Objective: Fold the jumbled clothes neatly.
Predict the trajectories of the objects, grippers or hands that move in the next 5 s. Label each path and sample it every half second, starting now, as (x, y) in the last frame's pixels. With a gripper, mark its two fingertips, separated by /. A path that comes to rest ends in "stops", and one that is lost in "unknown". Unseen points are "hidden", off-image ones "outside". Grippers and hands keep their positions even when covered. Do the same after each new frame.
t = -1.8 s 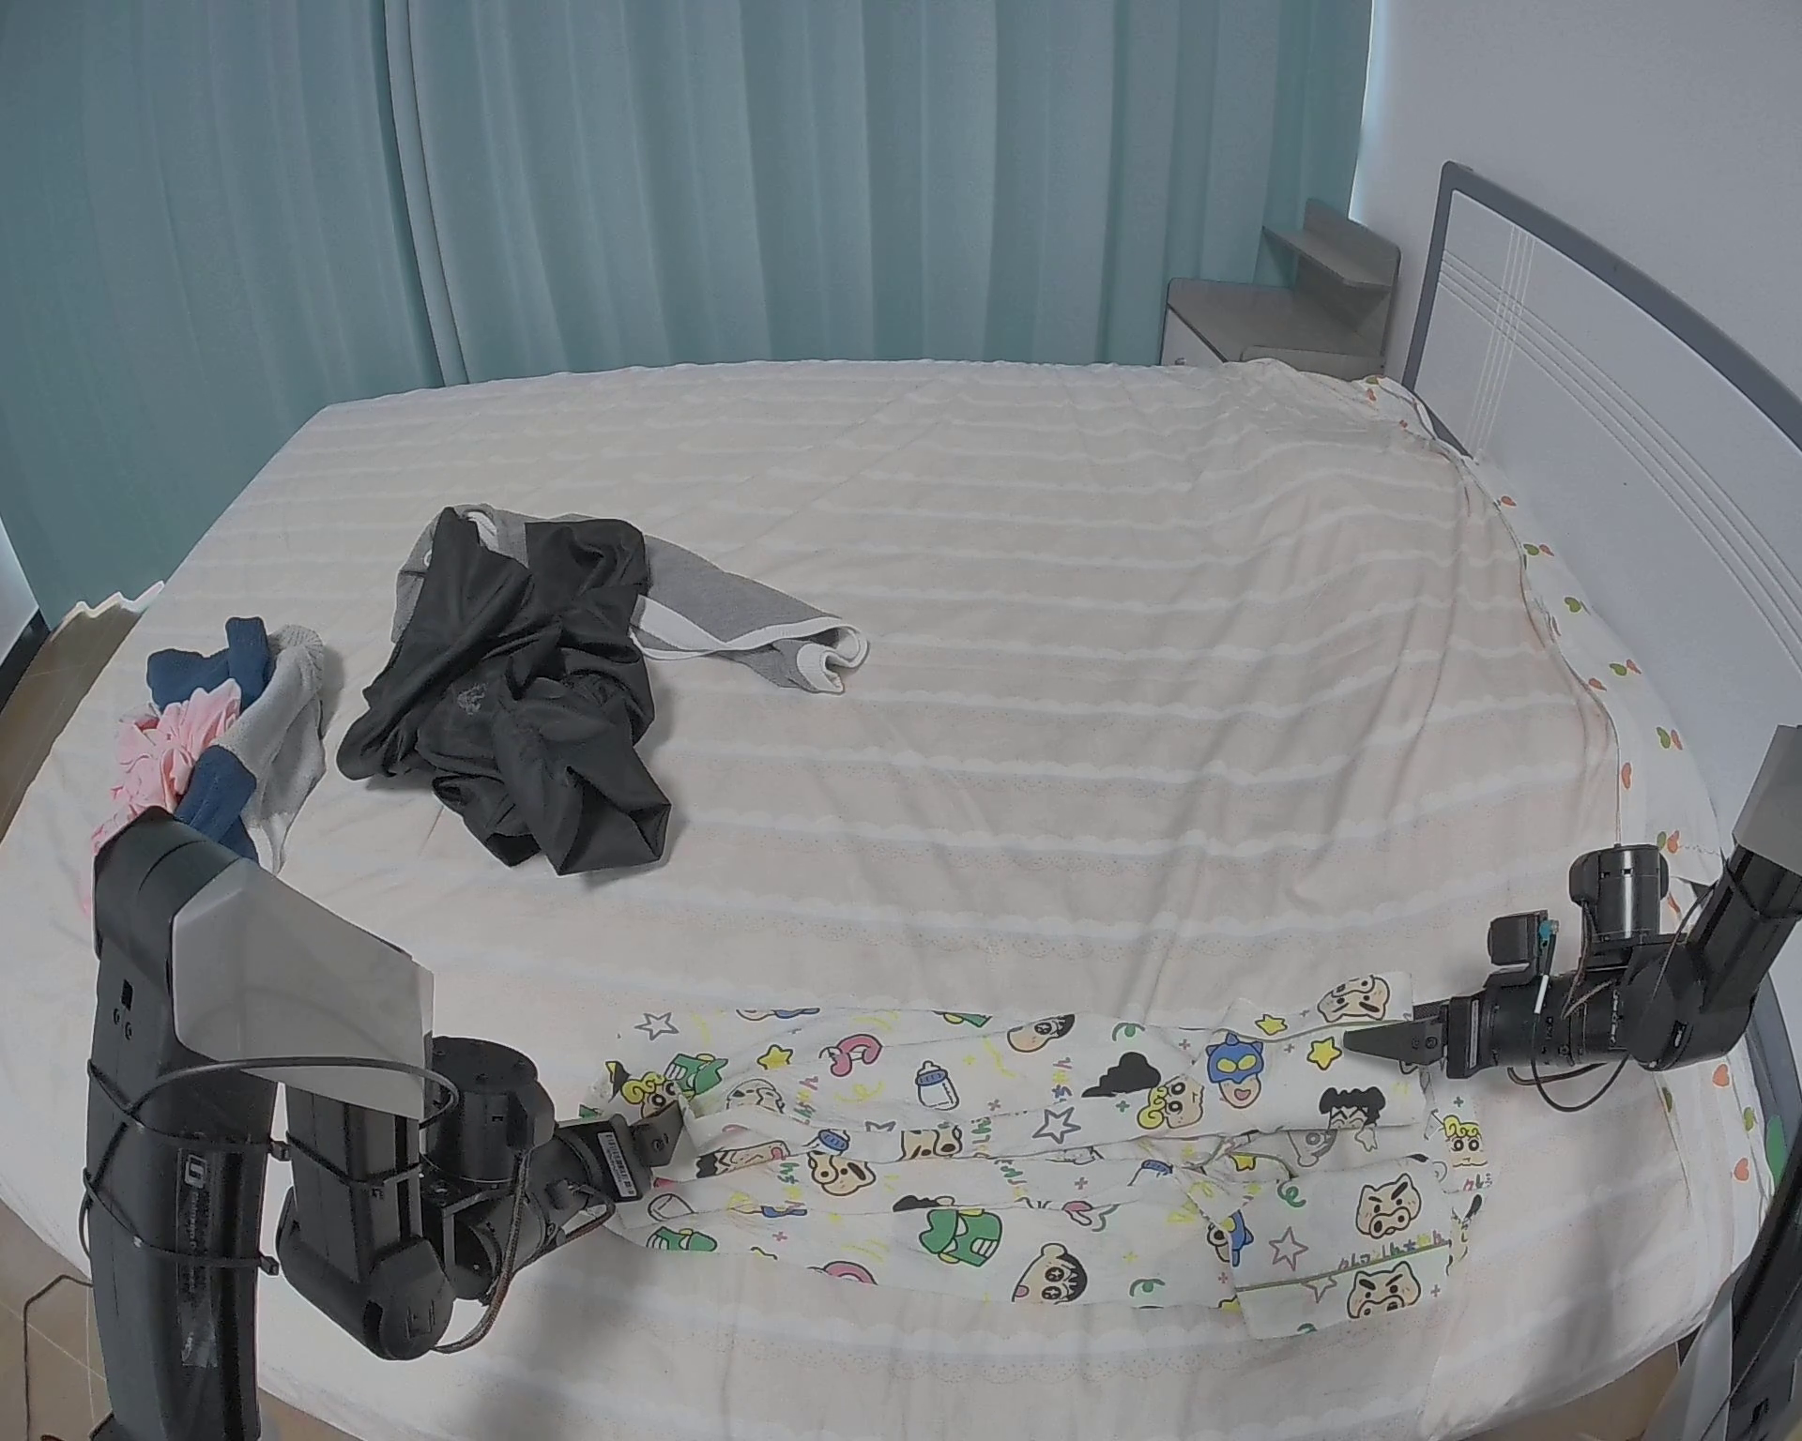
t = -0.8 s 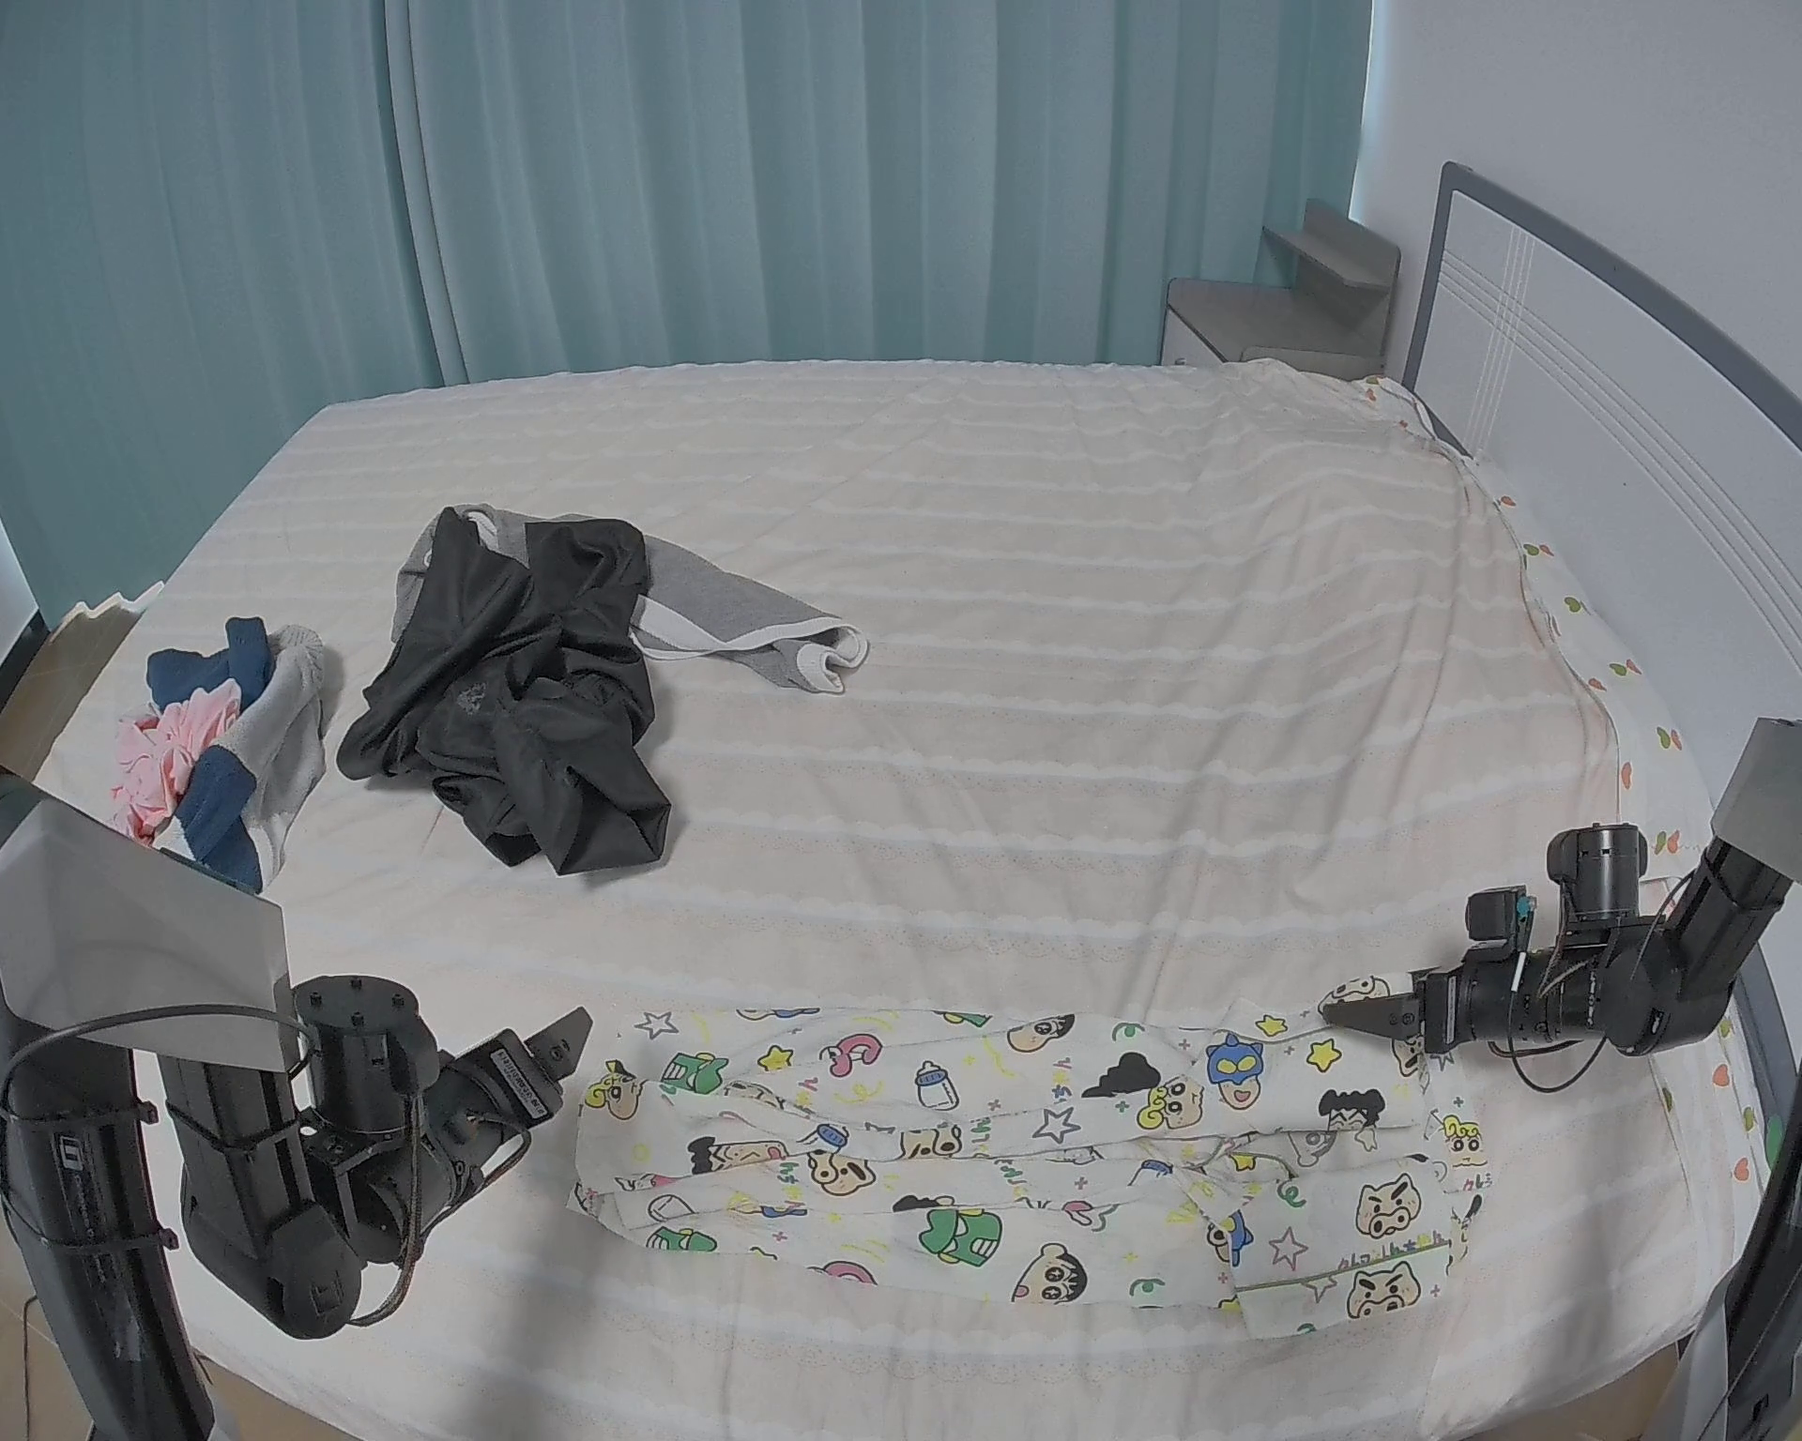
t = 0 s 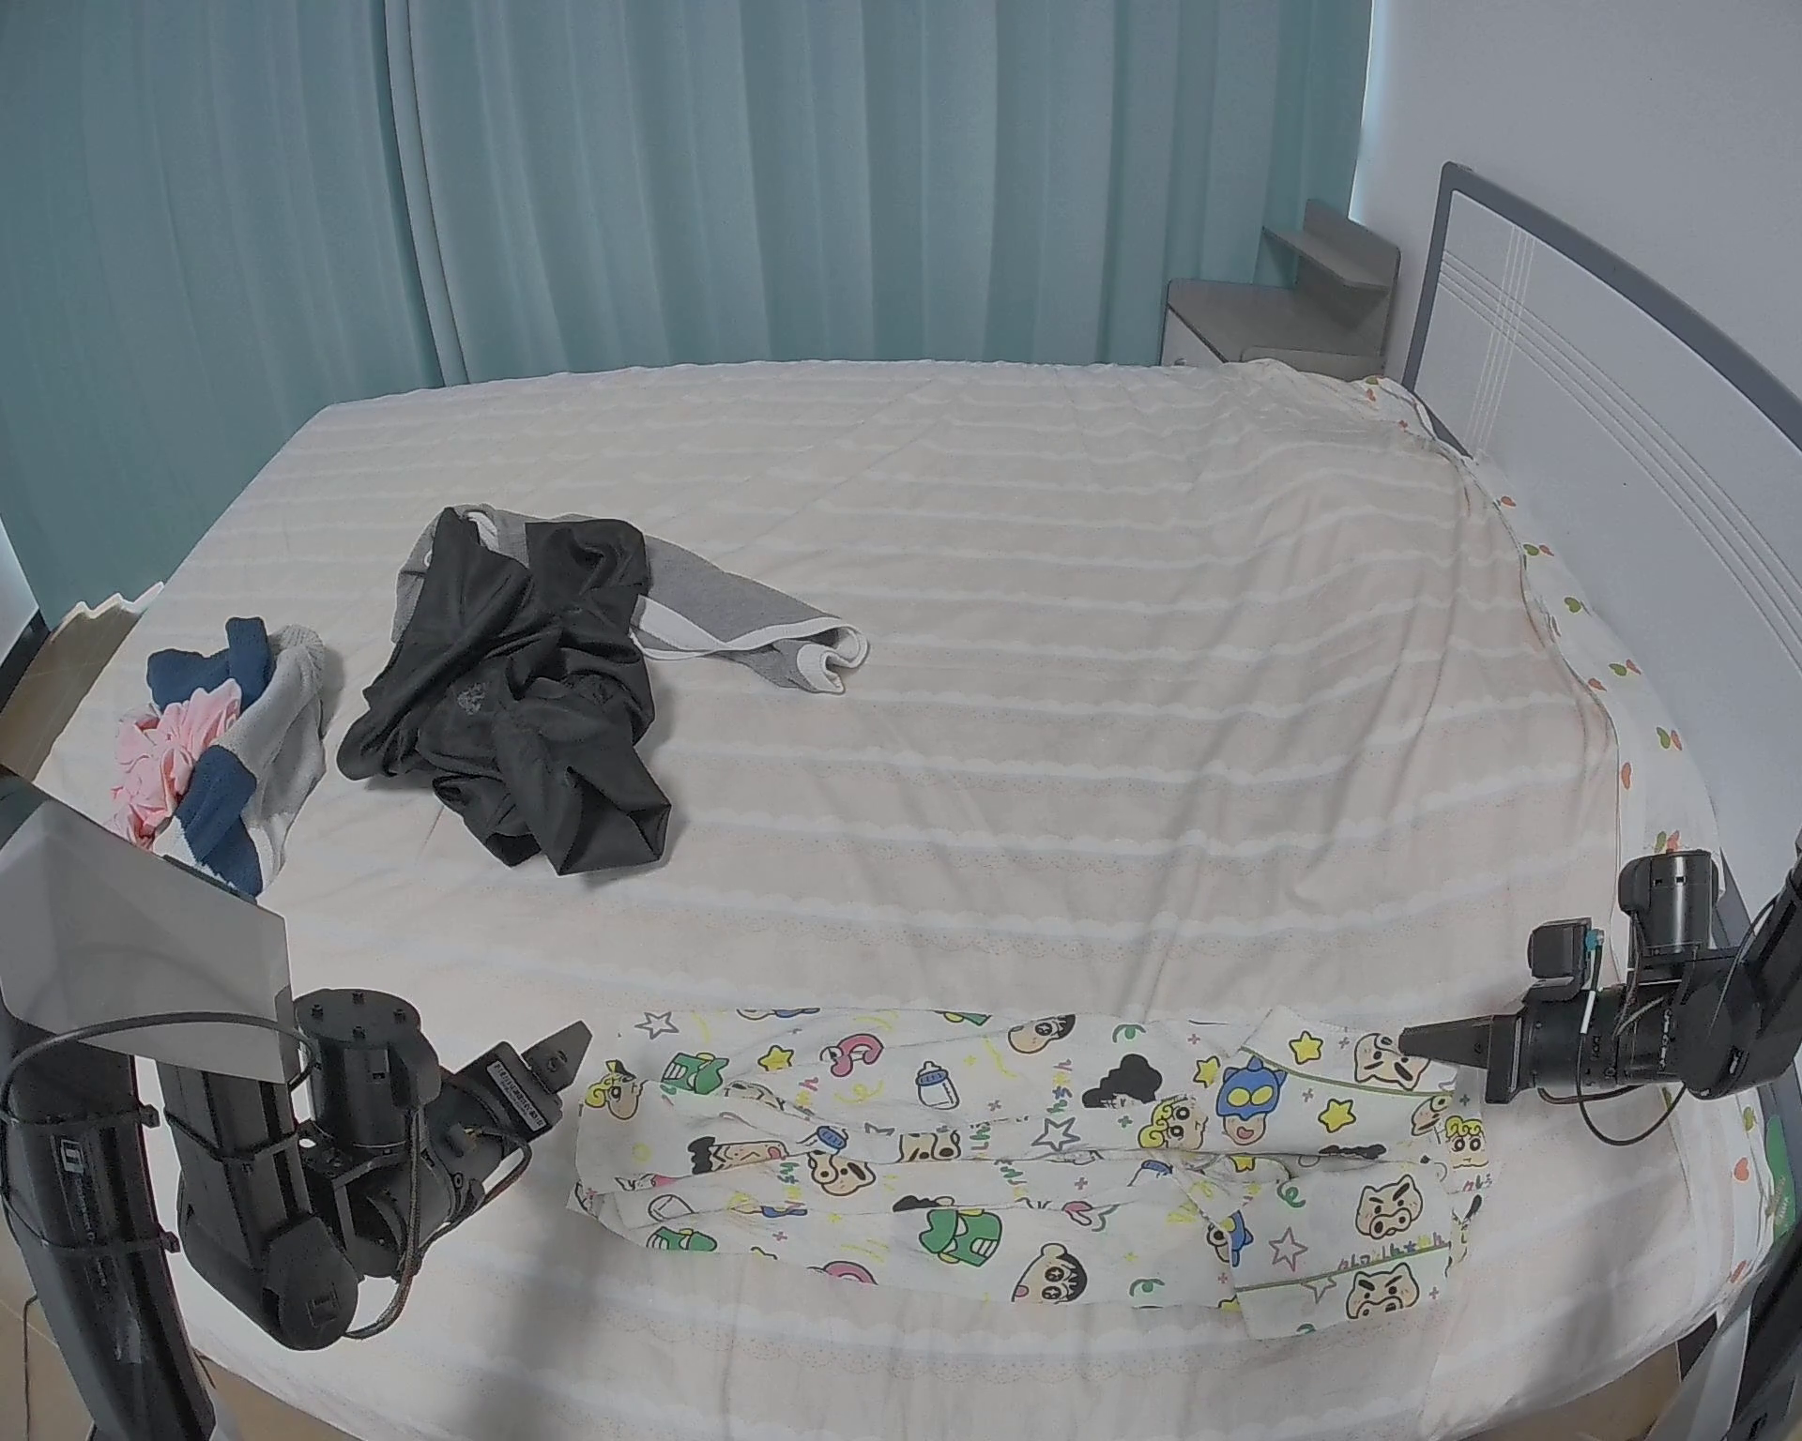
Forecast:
robot's left gripper: (479, 1092)/(575, 1029) (490, 1108)/(587, 1047) (498, 1121)/(596, 1062) stops
robot's right gripper: (1404, 1028)/(1406, 1027) (1392, 1016)/(1443, 990) (1352, 1006)/(1423, 973) (1357, 1010)/(1430, 973) (1373, 1050)/(1447, 1010) (1333, 1085)/(1405, 1036) (1347, 1064)/(1420, 1022) (1334, 1066)/(1406, 1023) (1355, 1043)/(1378, 1029) (1409, 1034)/(1413, 1031) (1400, 1033)/(1404, 1030)

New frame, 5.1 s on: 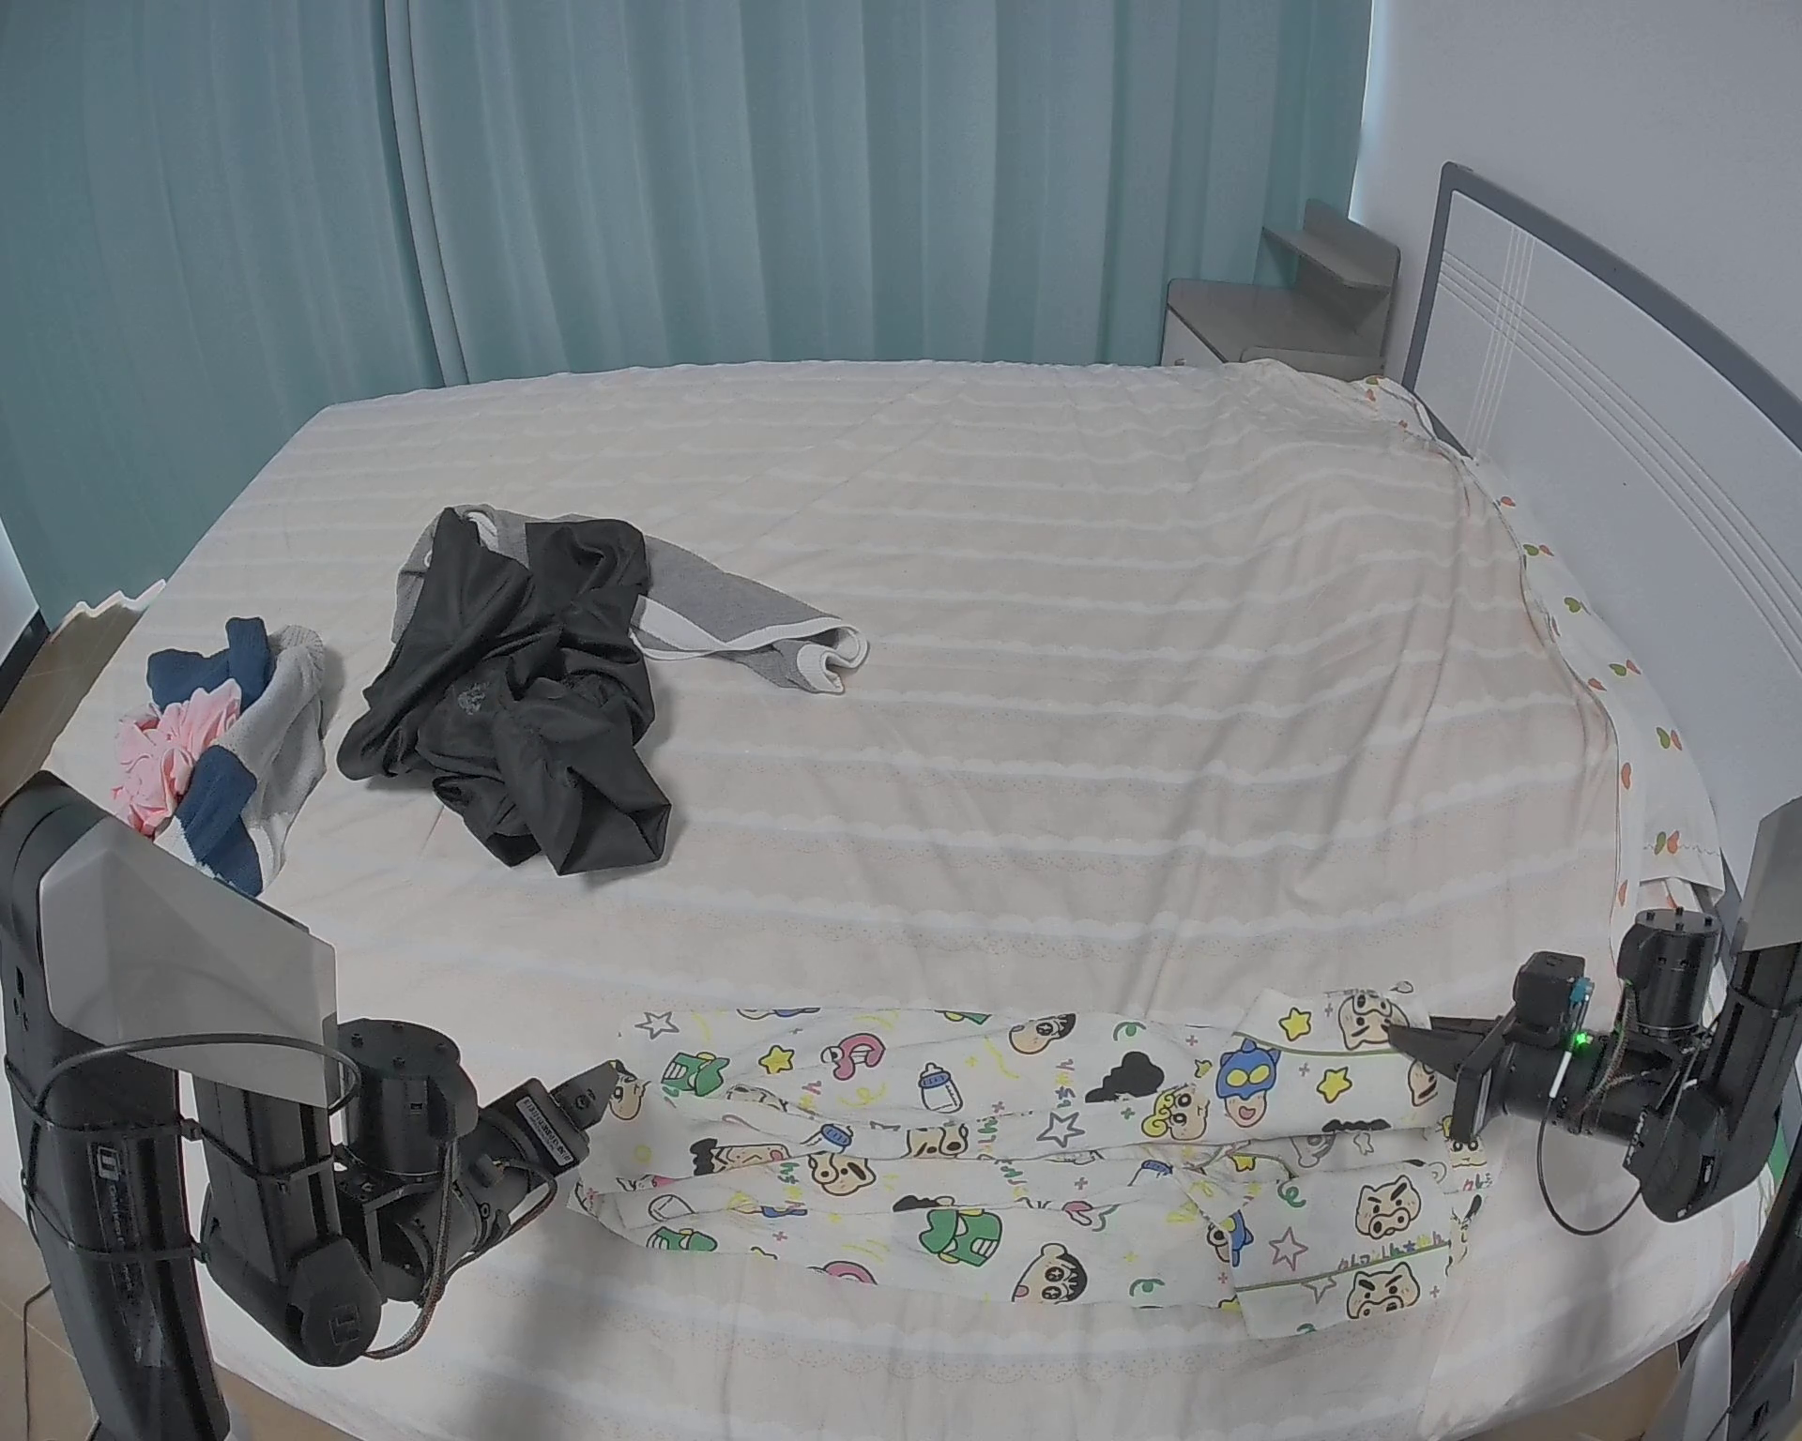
robot's left gripper: (505, 1129)/(603, 1069) (505, 1129)/(603, 1069) (505, 1126)/(602, 1066) (517, 1104)/(609, 1038) (555, 1139)/(653, 1073) (597, 1063)/(679, 968) (593, 1035)/(671, 944) (585, 1040)/(656, 946) (605, 1036)/(676, 945) (642, 1027)/(694, 967) (648, 990)/(651, 987)
robot's right gripper: (1393, 1015)/(1397, 1011) (1355, 986)/(1359, 983) (1338, 985)/(1428, 936) (1466, 916)/(1568, 870) (1624, 850)/(1726, 830) (1667, 820)/(1763, 809) (1668, 817)/(1765, 804) (1662, 829)/(1759, 815) stops

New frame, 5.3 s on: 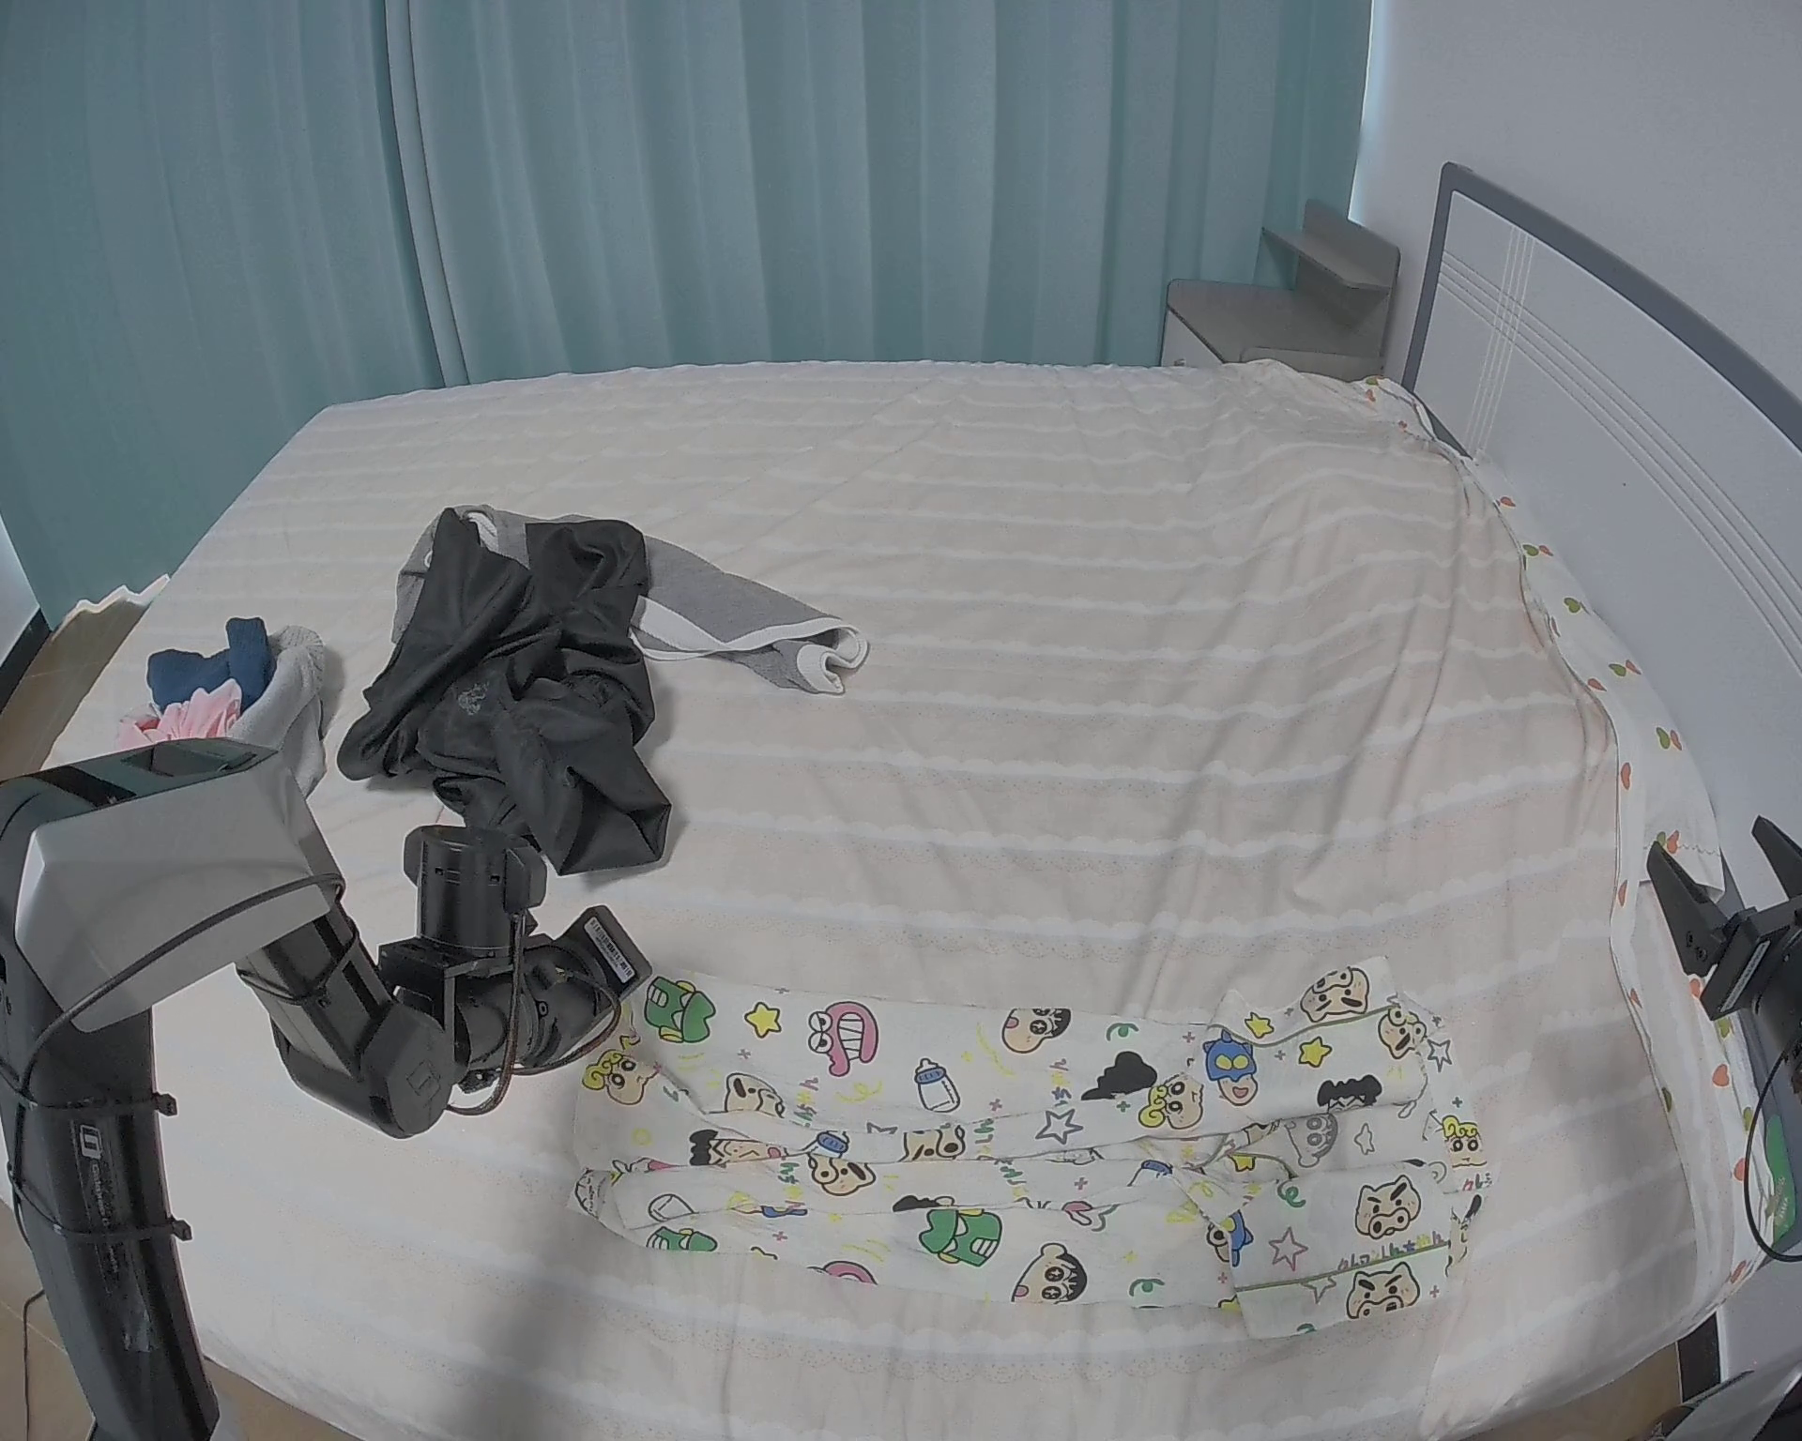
white cartoon-print shirt: (1045, 1143) (1033, 1134) (1036, 1137) (1036, 1137) (1036, 1137) (1039, 1139) (1029, 1143) (989, 1148) (895, 1150) (774, 1138) (719, 1131)
robot's left gripper: (632, 961)/(636, 957) (627, 920)/(630, 917) (627, 954)/(635, 948) (573, 988)/(668, 928) (604, 1075)/(717, 1068) (642, 1097)/(752, 1097) (678, 1114)/(686, 1114) (601, 1113)/(608, 1112) (489, 1092)/(495, 1090) (339, 1047)/(343, 1044) (289, 1005)/(292, 1001)

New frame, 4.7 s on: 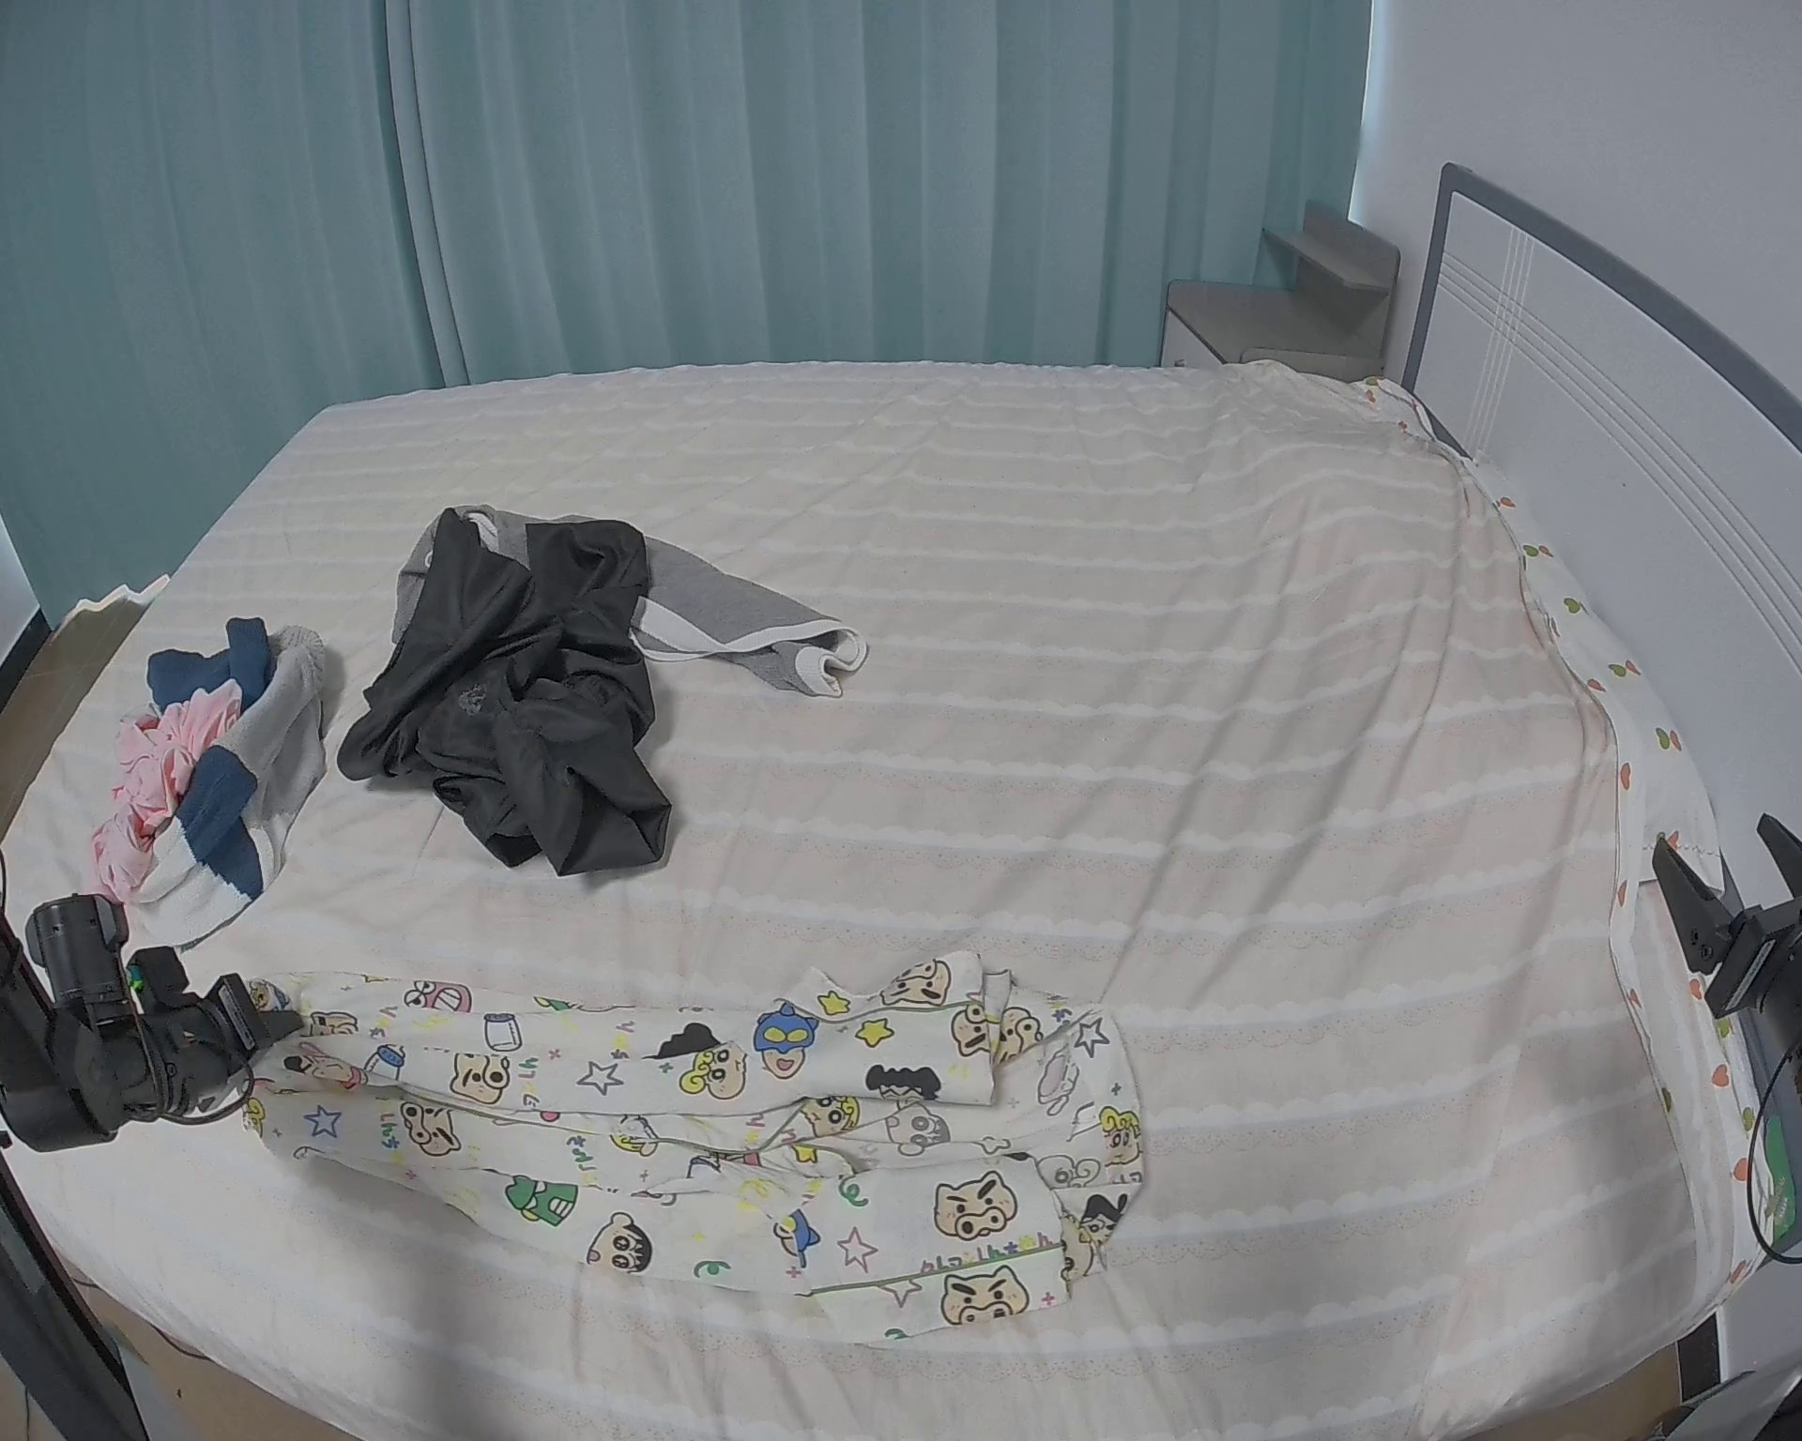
white cartoon-print shirt: (724, 1131) (715, 1131) (788, 1108) (881, 1110) (935, 1118) stops
robot's left gripper: (286, 1022)/(290, 1018) (333, 1001)/(336, 996) (578, 921)/(586, 917) (950, 904)/(960, 898) (925, 932)/(1072, 839) (742, 913)/(875, 803) (546, 1050)/(621, 929) (516, 1078)/(564, 962) (514, 1114)/(562, 1001) stops
robot's right gripper: (1669, 831)/(1767, 813) (1669, 831)/(1767, 813) (1670, 830)/(1768, 813) (1670, 830)/(1768, 813) (1667, 833)/(1766, 816) (1620, 874)/(1717, 848) (1308, 956)/(1423, 912) (865, 1074)/(1021, 1017) (762, 1197)/(906, 1110) (729, 1109)/(876, 1028) (772, 1120)/(903, 1049)

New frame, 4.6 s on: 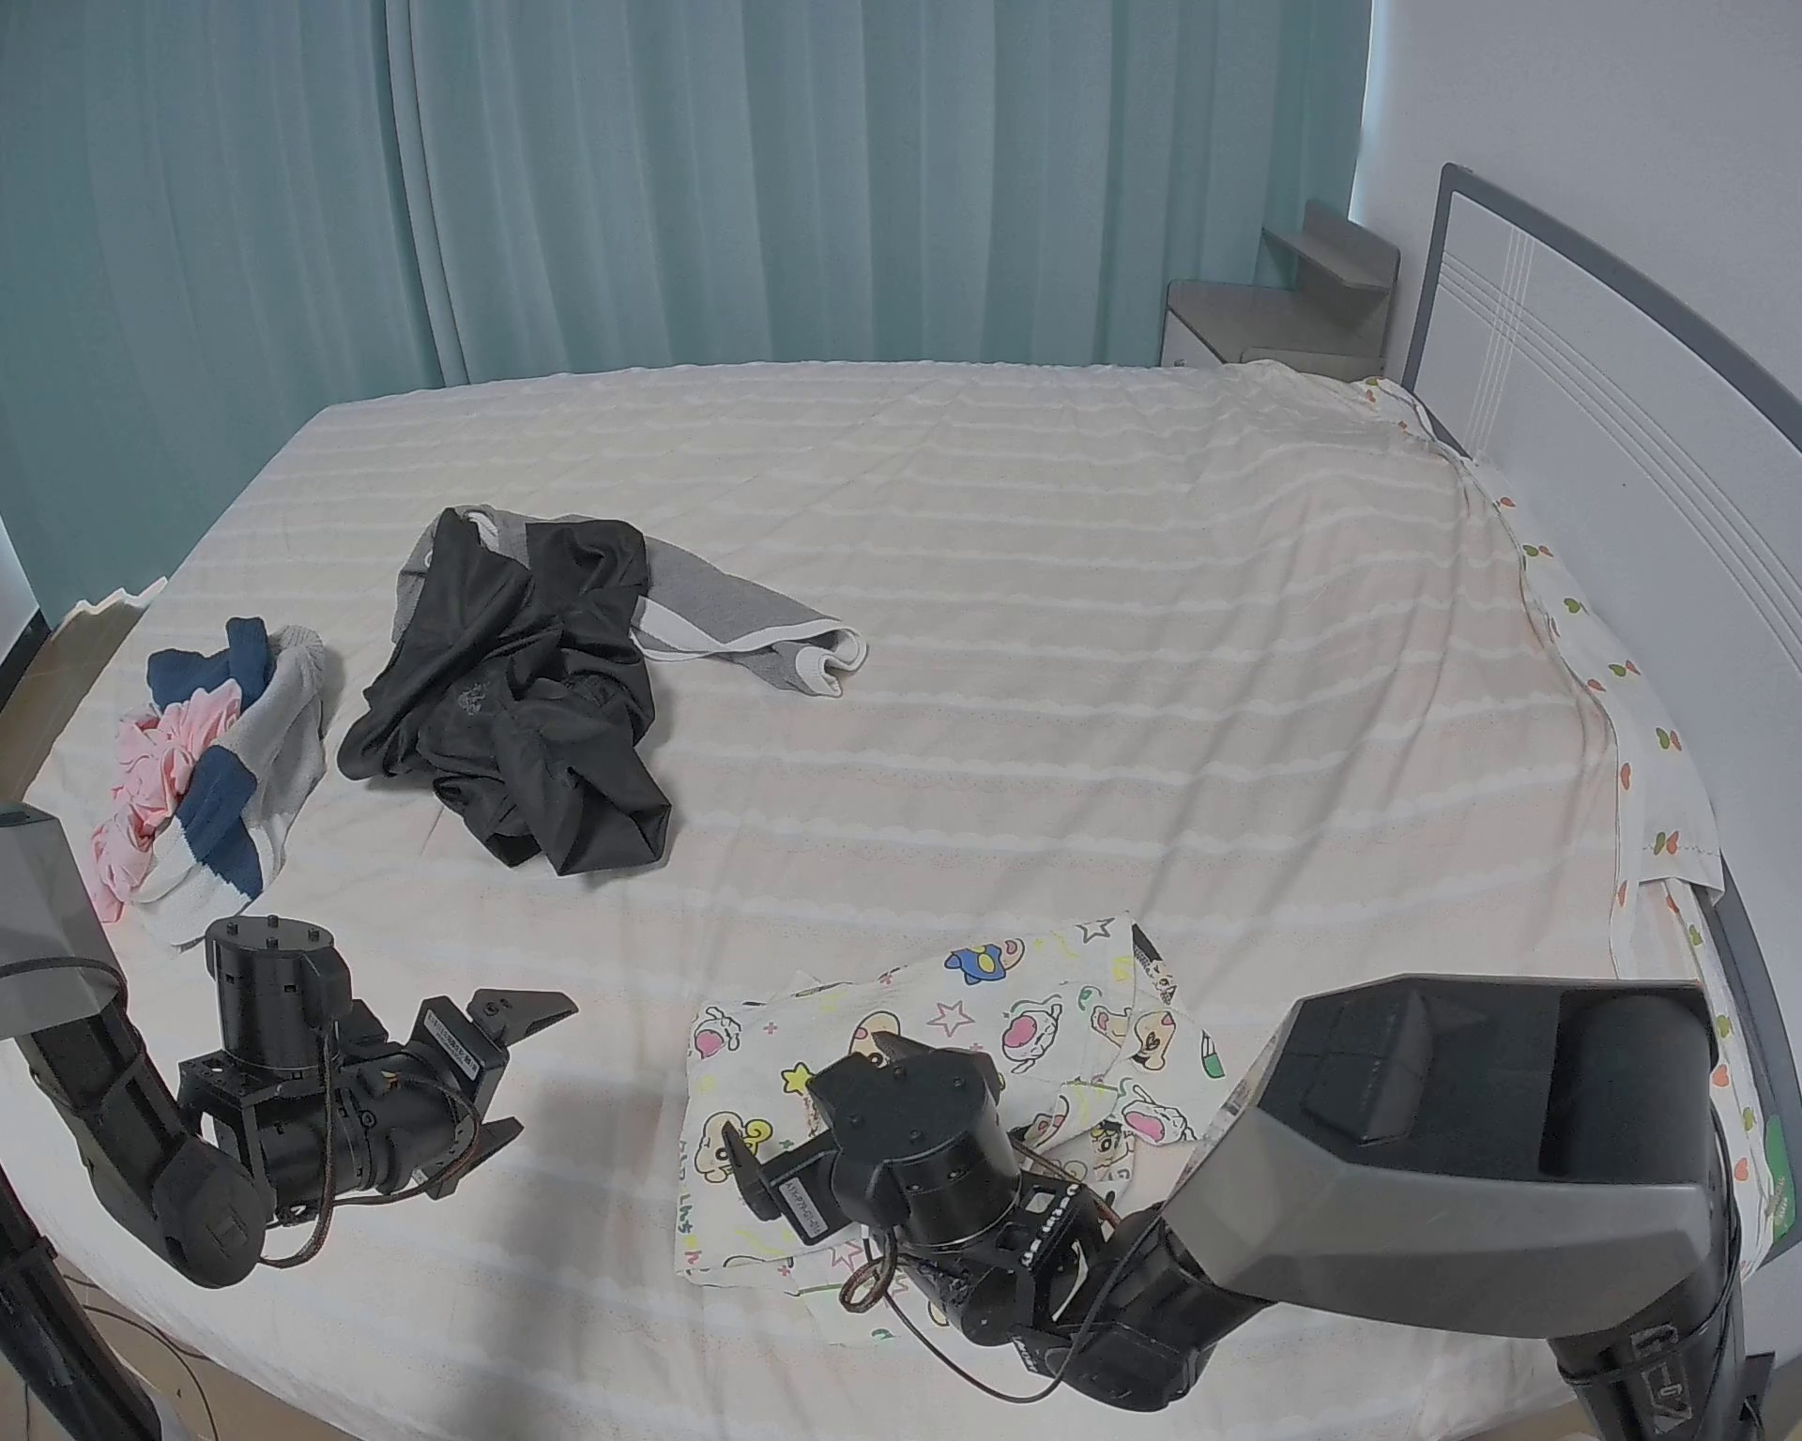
robot's right gripper: (734, 1111)/(879, 1032) (794, 1108)/(891, 1055) (862, 1079)/(868, 1075) (1046, 1037)/(1052, 1035) (1205, 1068)/(1211, 1066) (1204, 1207)/(1210, 1204) (1224, 1242)/(1229, 1238) (1232, 1238)/(1266, 1213) (1196, 1017)/(1313, 960) (1079, 999)/(1190, 1002) (1044, 1021)/(1154, 1026)

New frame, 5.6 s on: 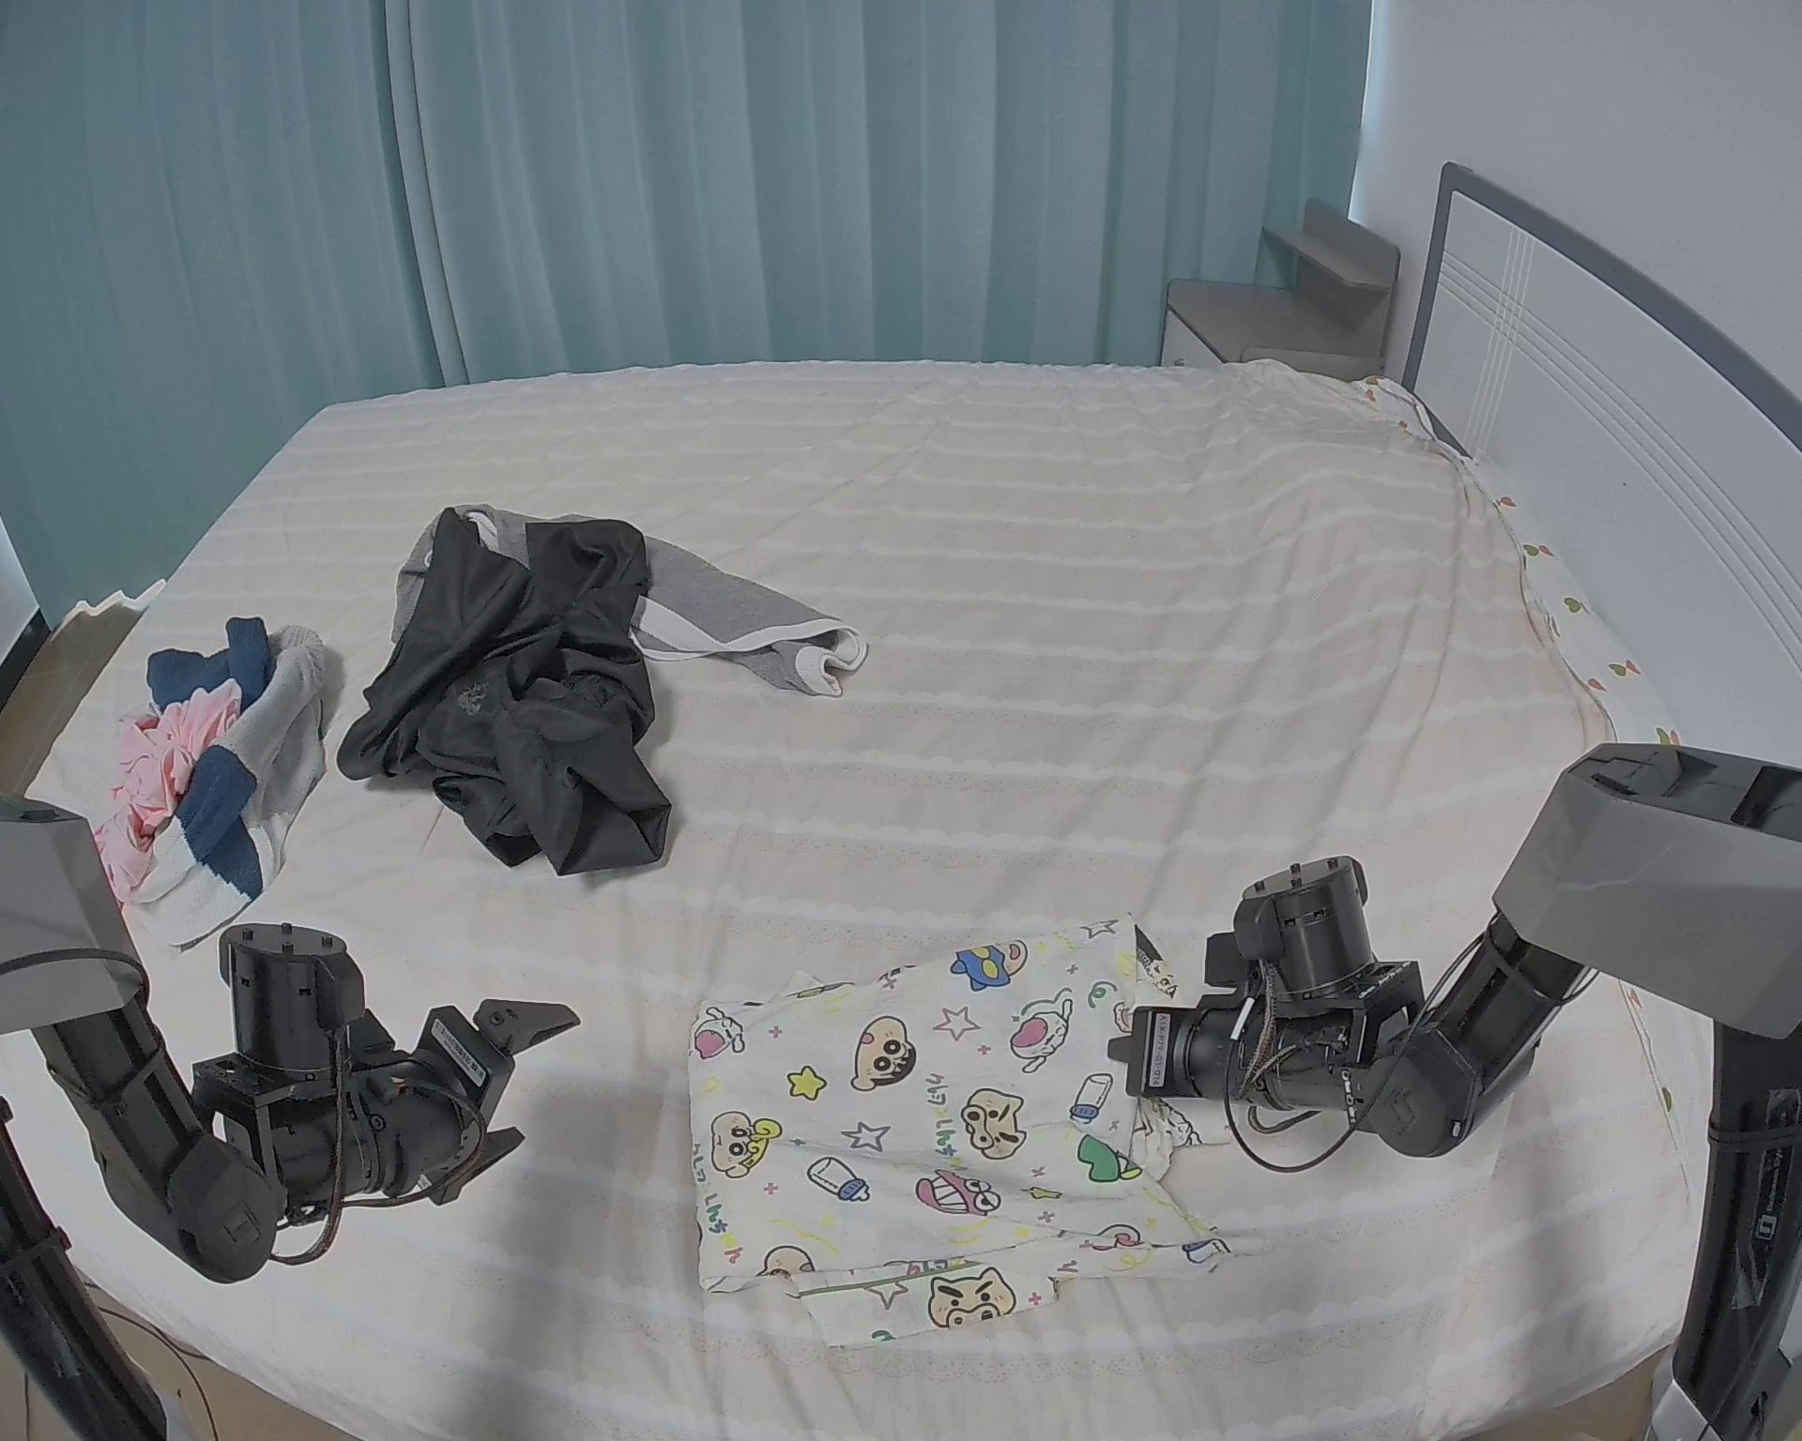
robot's left gripper: (516, 1128)/(566, 1017) (516, 1129)/(566, 1018) (516, 1129)/(567, 1018) (516, 1129)/(567, 1018) (517, 1130)/(568, 1019) (517, 1129)/(568, 1019) (518, 1132)/(569, 1022) (601, 1147)/(677, 1050) (686, 1130)/(795, 1077) (748, 1122)/(842, 1081) (792, 1112)/(801, 1108)
robot's right gripper: (1110, 1032)/(1115, 1032) (1162, 1003)/(1167, 1003) (1187, 973)/(1192, 973) (1146, 993)/(1252, 996) (1127, 1104)/(1233, 1093) (1195, 1112)/(1200, 1111) (1230, 1118)/(1234, 1117) (1195, 1094)/(1297, 1086) (1186, 1040)/(1290, 1039) (1190, 1031)/(1279, 1034) (1157, 1071)/(1240, 1061)

